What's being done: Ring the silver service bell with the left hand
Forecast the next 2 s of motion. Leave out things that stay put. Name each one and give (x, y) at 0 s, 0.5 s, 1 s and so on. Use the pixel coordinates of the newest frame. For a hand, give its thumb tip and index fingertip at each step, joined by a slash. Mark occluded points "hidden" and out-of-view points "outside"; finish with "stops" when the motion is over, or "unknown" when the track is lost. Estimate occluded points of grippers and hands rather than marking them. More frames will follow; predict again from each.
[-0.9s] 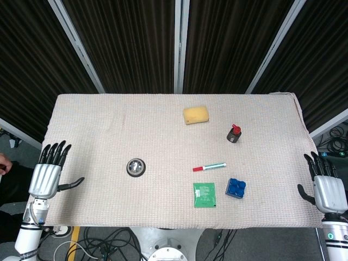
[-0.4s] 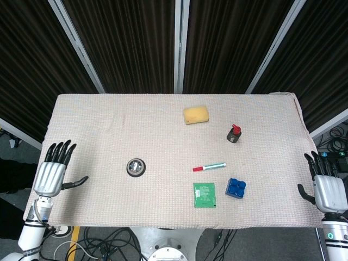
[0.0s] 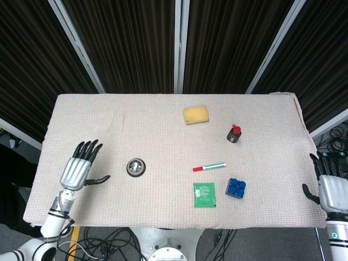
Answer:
left robot hand: (109, 176)/(102, 144) (139, 184)/(137, 154) (143, 187)/(142, 158) stops

